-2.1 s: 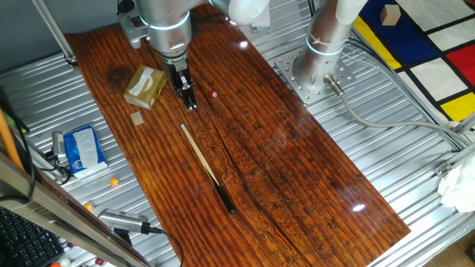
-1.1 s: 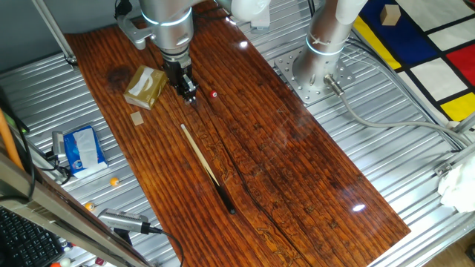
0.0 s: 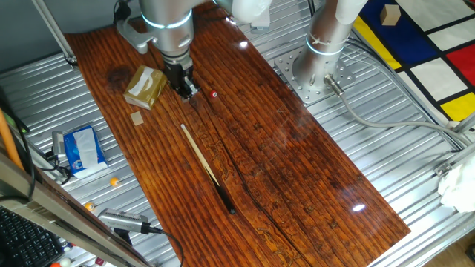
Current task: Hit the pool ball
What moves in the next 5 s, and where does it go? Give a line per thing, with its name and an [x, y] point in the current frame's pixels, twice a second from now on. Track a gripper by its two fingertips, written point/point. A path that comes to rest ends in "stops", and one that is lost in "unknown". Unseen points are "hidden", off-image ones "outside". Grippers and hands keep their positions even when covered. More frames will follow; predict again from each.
gripper: [184, 101]/[184, 101] [185, 107]/[185, 107] [181, 114]/[181, 114] [181, 114]/[181, 114] [182, 113]/[182, 113] [181, 114]/[181, 114] [182, 113]/[182, 113] [182, 114]/[182, 114] [181, 114]/[181, 114] [182, 128]/[182, 128] [195, 155]/[195, 155]

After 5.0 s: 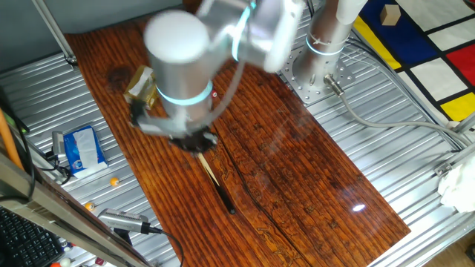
gripper: [195, 155]/[195, 155] [206, 179]/[206, 179] [215, 186]/[207, 187] [215, 190]/[208, 191] [216, 194]/[210, 195] [219, 196]/[212, 198] [222, 200]/[216, 202] [222, 201]/[216, 202] [223, 199]/[217, 201] stops

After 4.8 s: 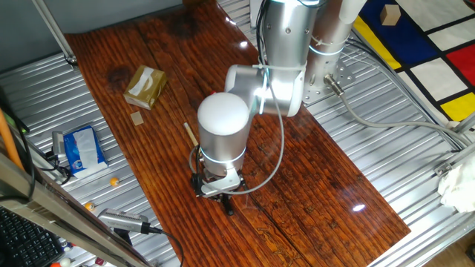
wooden pool cue with black handle: [209, 170] [210, 170] [213, 168] [214, 166] [216, 164] [217, 162] [217, 162] [217, 160] [217, 158] [217, 156] [216, 154]
gripper: [226, 197]/[220, 199] [228, 199]/[221, 201] [226, 199]/[221, 200] [225, 195]/[219, 196] [224, 195]/[219, 196] [224, 192]/[218, 193] [224, 192]/[218, 193] [223, 192]/[218, 192] [224, 189]/[219, 189] [224, 186]/[218, 187] [223, 184]/[217, 185]

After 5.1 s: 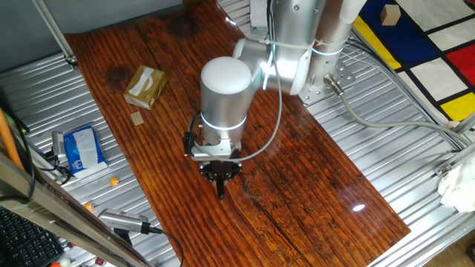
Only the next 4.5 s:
wooden pool cue with black handle: [216, 153] [215, 148] [217, 145] stops
gripper: [223, 182]/[217, 183] [222, 177]/[216, 177] [224, 175]/[219, 175] stops

